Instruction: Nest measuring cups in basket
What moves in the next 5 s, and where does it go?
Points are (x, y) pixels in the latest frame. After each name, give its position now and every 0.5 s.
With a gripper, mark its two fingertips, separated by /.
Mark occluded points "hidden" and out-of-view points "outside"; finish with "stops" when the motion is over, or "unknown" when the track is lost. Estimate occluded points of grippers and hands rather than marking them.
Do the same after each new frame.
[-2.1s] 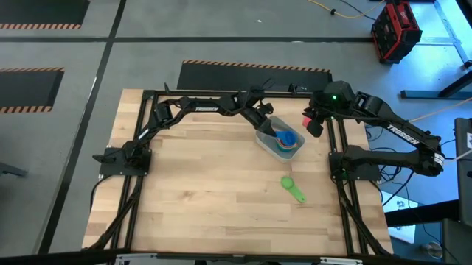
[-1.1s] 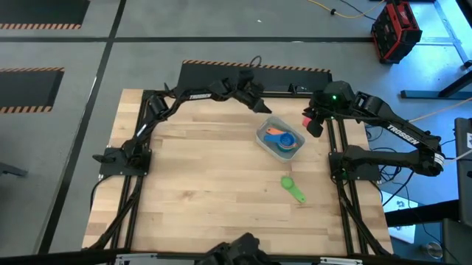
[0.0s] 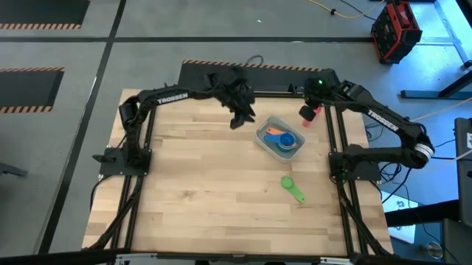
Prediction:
robot's left gripper: (255, 116)/(255, 122) (258, 132)/(256, 138) stops
robot's right gripper: (304, 99)/(306, 97) (311, 97)/(313, 95) (310, 106)/(312, 105) (306, 105)/(308, 104) (309, 105)/(311, 103) (308, 107)/(310, 106) stops

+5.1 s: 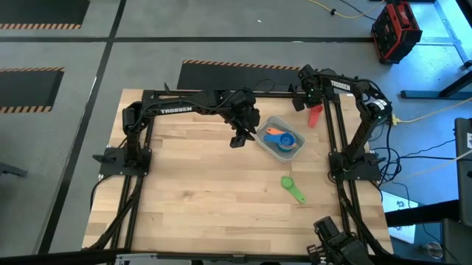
red measuring cup: (315, 114) (314, 111) (308, 103) (289, 101) (277, 101) (271, 102) (264, 104) (259, 105) stops
robot's left gripper: (256, 134)/(255, 140) (256, 134)/(255, 140) (260, 131)/(259, 138) (260, 115)/(262, 121) (262, 108)/(265, 114) (261, 108)/(265, 113) (260, 106)/(264, 110) (258, 107)/(263, 111) (258, 107)/(261, 110) stops
robot's right gripper: (310, 108)/(311, 107) (310, 104)/(311, 104) (302, 96)/(303, 96) (288, 96)/(289, 96) (274, 95)/(274, 95) (266, 99)/(267, 99) (262, 98)/(263, 98) (258, 95)/(258, 95) stops

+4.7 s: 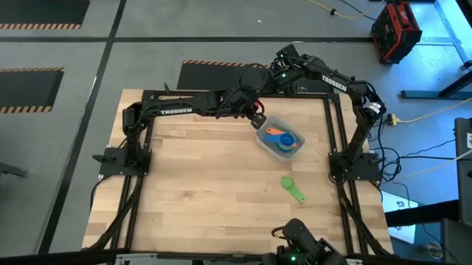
red measuring cup: (257, 103) (257, 102) (257, 101) (263, 109) (270, 119) (276, 128) (282, 136) stops
robot's left gripper: (258, 107)/(258, 108) (259, 107)/(259, 107) (258, 107)/(258, 107) (261, 114)/(261, 115) (265, 127)/(265, 127) (264, 117)/(264, 117) (276, 130)/(276, 130) (278, 134)/(278, 134) (278, 128)/(278, 128) stops
robot's right gripper: (258, 95)/(258, 95) (257, 95)/(259, 96) (262, 93)/(264, 94) (278, 96)/(280, 96) (290, 99)/(290, 97) (302, 116)/(302, 112) (305, 120)/(306, 117) stops

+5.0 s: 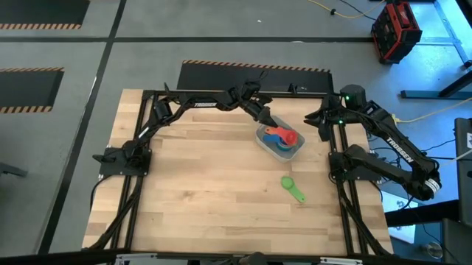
robot's left gripper: (278, 127)/(278, 127) (278, 129)/(279, 129) (278, 128)/(279, 128) (274, 116)/(275, 115) (271, 107)/(272, 108) (268, 94)/(268, 96) (250, 104)/(250, 108) (245, 121)/(244, 126) (246, 122)/(245, 126) (247, 125)/(246, 130) (248, 130)/(247, 135)
robot's right gripper: (304, 121)/(305, 118) (304, 121)/(305, 118) (304, 121)/(305, 118) (304, 121)/(305, 118) (305, 128)/(305, 125) (302, 139)/(302, 136) (302, 150)/(303, 147) (295, 169)/(296, 167) (289, 174)/(288, 171) (295, 199)/(294, 197) (300, 212)/(300, 210)

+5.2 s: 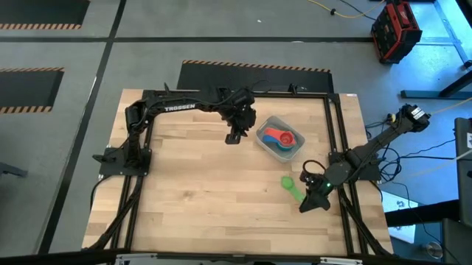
robot's left gripper: (248, 131)/(247, 136) (248, 131)/(247, 136) (249, 131)/(247, 136) (250, 129)/(249, 134) (246, 127)/(245, 132) (241, 141)/(239, 146) (218, 132)/(218, 138) (199, 138)/(199, 143) stops
robot's right gripper: (300, 212)/(300, 210) (301, 213)/(300, 211) (302, 212)/(302, 210) (300, 209)/(301, 207) (288, 183)/(289, 179) (285, 166)/(287, 162) (285, 169)/(287, 164) (282, 168)/(284, 164) (282, 168)/(284, 164) (283, 168)/(285, 164) (284, 172)/(287, 167)

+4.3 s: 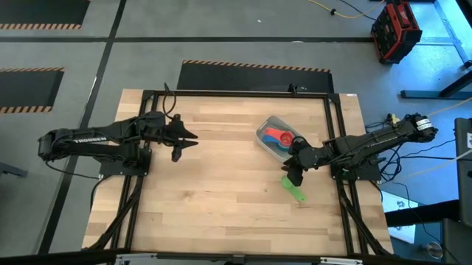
green measuring cup: (292, 188) (292, 188) (292, 188) (292, 188) (291, 188) (291, 188) (289, 187) (285, 186) stops
robot's right gripper: (282, 168)/(284, 164) (284, 169)/(286, 165) (285, 176)/(289, 167) (286, 185)/(292, 176) (285, 187)/(293, 178) (284, 187)/(291, 179) (284, 186)/(288, 180) (280, 186)/(284, 180) (280, 186)/(284, 180) (271, 185)/(275, 179) (272, 191)/(275, 183)

